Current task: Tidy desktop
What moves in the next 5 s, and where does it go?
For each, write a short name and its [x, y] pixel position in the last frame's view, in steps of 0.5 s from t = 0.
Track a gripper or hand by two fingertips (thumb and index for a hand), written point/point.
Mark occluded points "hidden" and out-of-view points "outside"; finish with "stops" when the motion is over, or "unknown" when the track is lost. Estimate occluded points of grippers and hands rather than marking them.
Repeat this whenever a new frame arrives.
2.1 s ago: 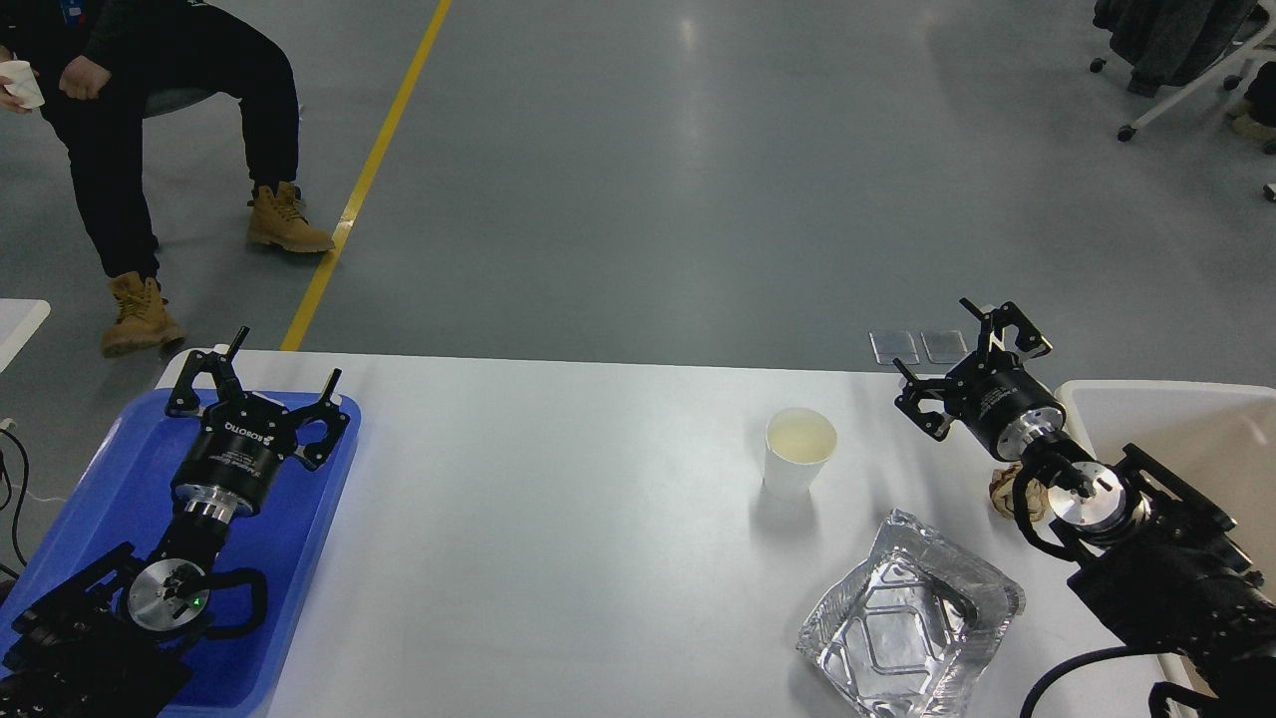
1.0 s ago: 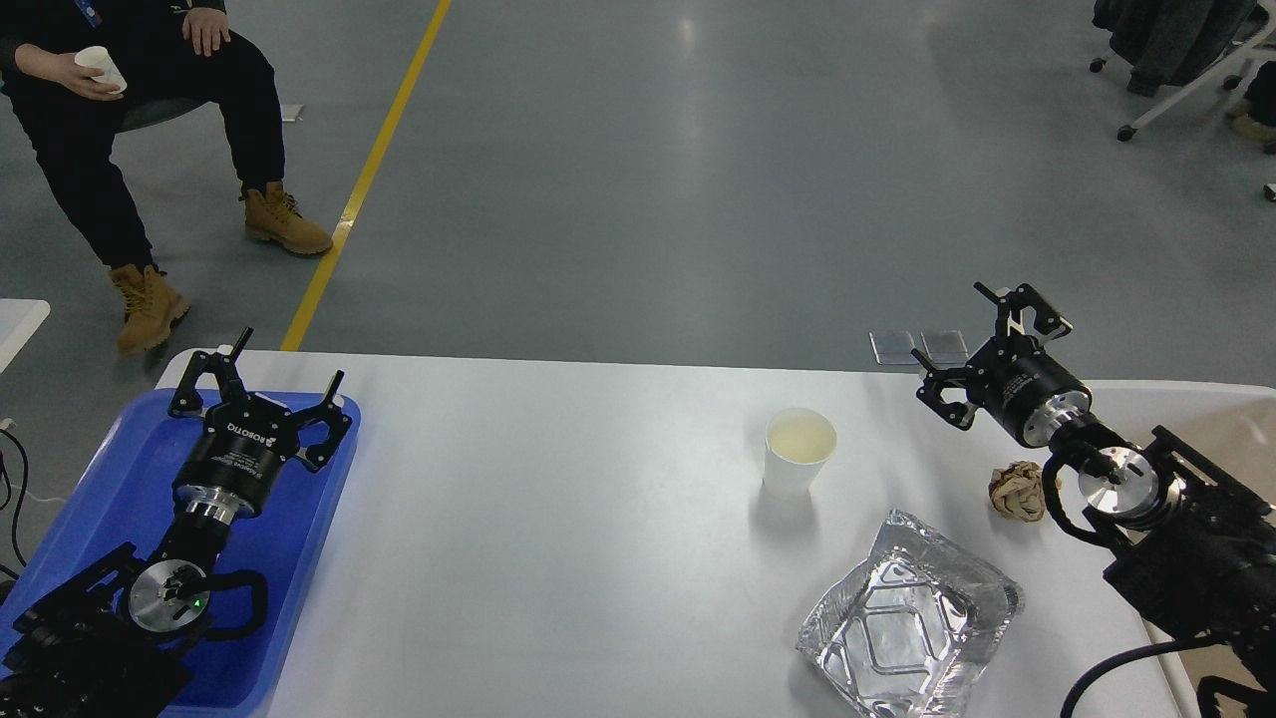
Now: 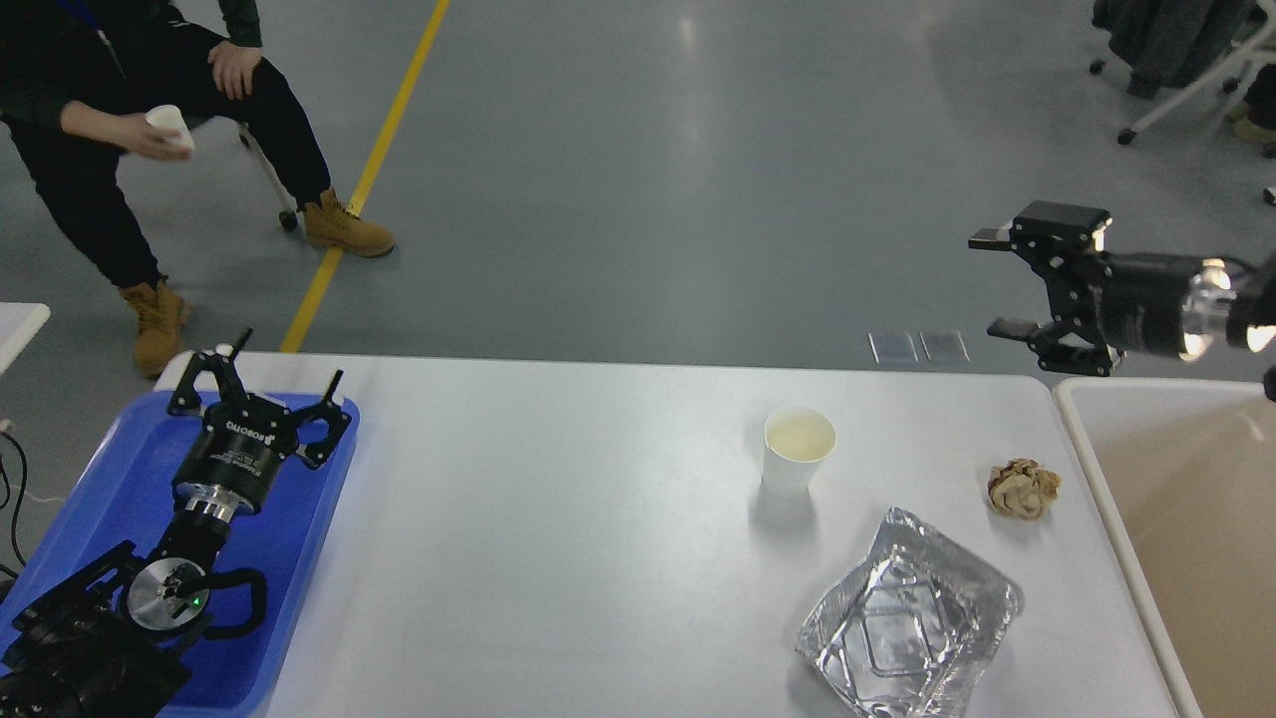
small white paper cup: [169, 130] [191, 145] [189, 141] [179, 129] [175, 122] [174, 119] [183, 134] [190, 147] [194, 152] stops
hand on the left: [175, 132]/[189, 150] [201, 151]/[209, 165] [201, 147]/[209, 161] [190, 135]/[199, 148] [184, 128]/[194, 141] [183, 126]/[192, 139] [192, 141]/[201, 154] [200, 155]/[208, 167] [204, 160]/[212, 172] stops
robot's right gripper: [978, 223]/[990, 306] [903, 298]/[974, 345] [844, 341]/[937, 330] [835, 377]/[927, 343] [820, 379]/[913, 363] [780, 347]/[862, 336] [769, 345]/[843, 333] [805, 377]/[877, 367] [804, 417]/[875, 408] [792, 433]/[862, 427] [807, 428]/[868, 425]

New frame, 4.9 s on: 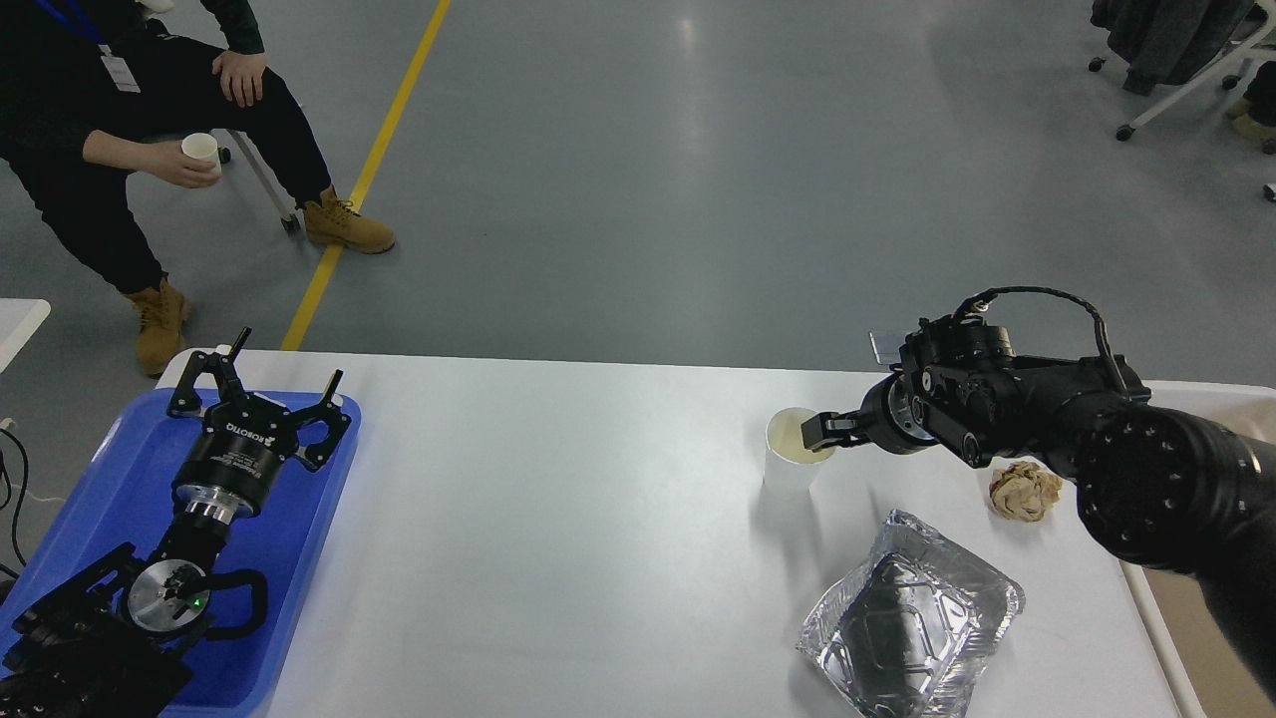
white paper cup: [797, 451] [805, 451] [818, 444] [846, 395] [893, 315] [1012, 249] [1181, 241] hidden hidden [1272, 564] [1210, 608]
robot's right gripper: [804, 428]/[867, 425] [827, 435]/[854, 434] [838, 432]/[838, 432] [825, 395]/[825, 395] [890, 305]/[890, 305] [1043, 190]/[1043, 190] outside outside outside outside outside

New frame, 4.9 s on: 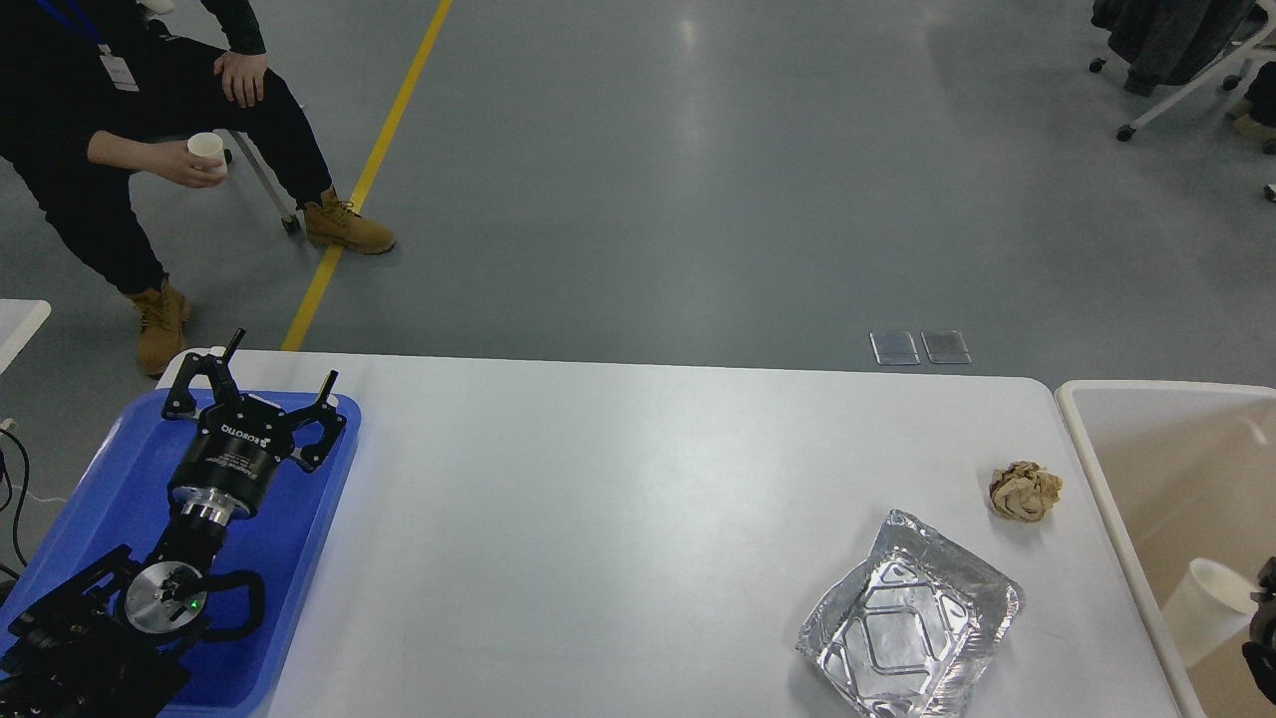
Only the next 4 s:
small white paper cup: [205, 154] [205, 154] [205, 154] [205, 154] [205, 154] [205, 154] [205, 154] [188, 140] [150, 110]
hand on the left: [213, 162]/[225, 174] [213, 162]/[225, 174] [213, 162]/[225, 174] [213, 162]/[225, 174] [213, 162]/[225, 174] [215, 160]/[227, 170] [212, 161]/[224, 173] [196, 145]/[208, 158] [159, 114]/[169, 130]
hand on the right: [215, 70]/[225, 100] [215, 70]/[225, 100] [215, 70]/[225, 100] [213, 70]/[223, 100] [215, 72]/[227, 102] [217, 68]/[227, 98] [214, 70]/[224, 100] [218, 85]/[234, 109] [229, 120]/[253, 128]
robot's right gripper: outside [1260, 548]/[1255, 629] outside outside [1226, 128]/outside [1010, 143]/[1115, 145] [909, 301]/[1017, 273] [902, 384]/[1012, 370] [931, 404]/[1045, 410]

